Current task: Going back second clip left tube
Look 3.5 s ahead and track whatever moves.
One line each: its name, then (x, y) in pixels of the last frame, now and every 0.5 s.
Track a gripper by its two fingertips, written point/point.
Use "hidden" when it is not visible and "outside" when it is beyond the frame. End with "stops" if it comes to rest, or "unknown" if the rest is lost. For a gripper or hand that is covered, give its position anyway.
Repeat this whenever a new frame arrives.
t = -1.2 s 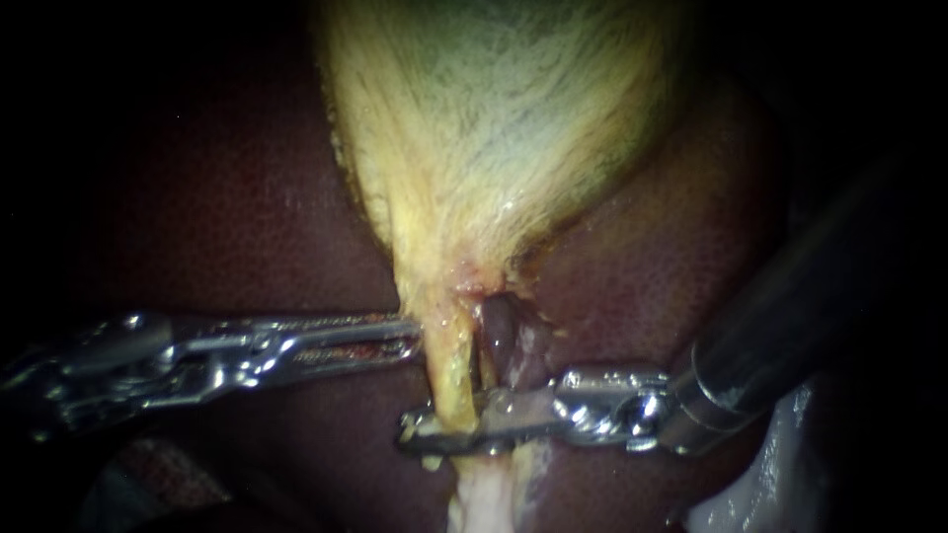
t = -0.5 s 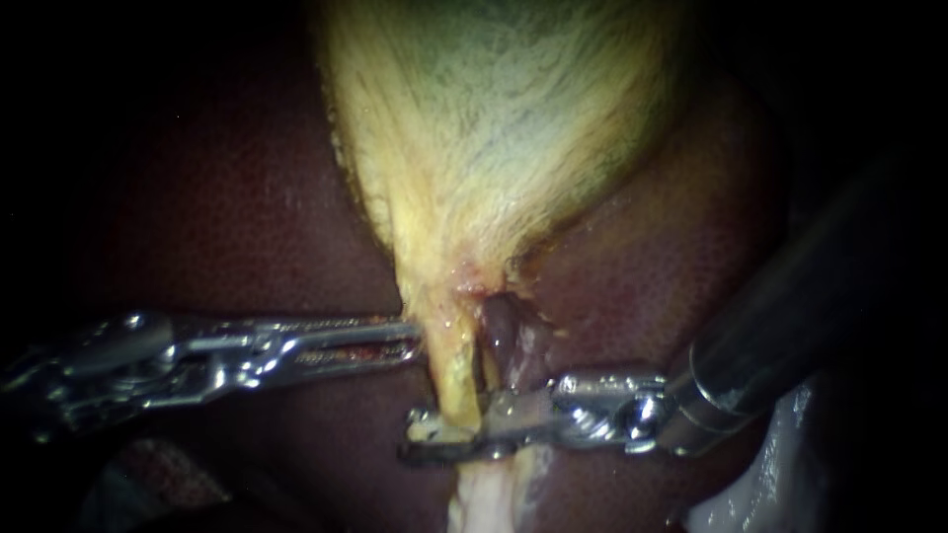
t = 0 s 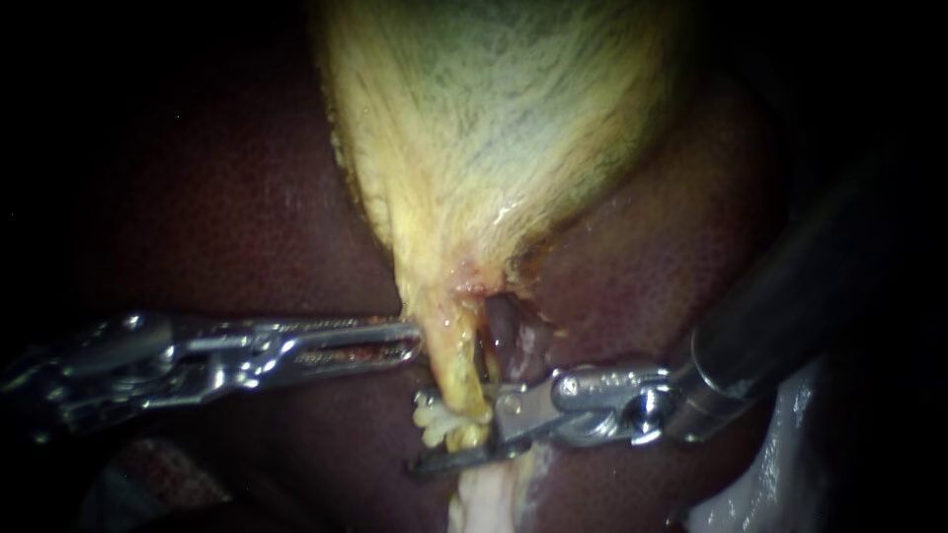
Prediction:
left gripper: (425, 324)/(425, 352) (422, 327)/(422, 355) (420, 328)/(420, 356) (419, 329)/(419, 357) (419, 329)/(419, 357) (422, 326)/(422, 354) (437, 321)/(437, 349) (467, 315)/(467, 345)
right gripper: (416, 397)/(407, 471) (424, 383)/(421, 463) (426, 378)/(427, 463) (466, 350)/(464, 439) (533, 317)/(532, 408) (576, 293)/(579, 387) stops

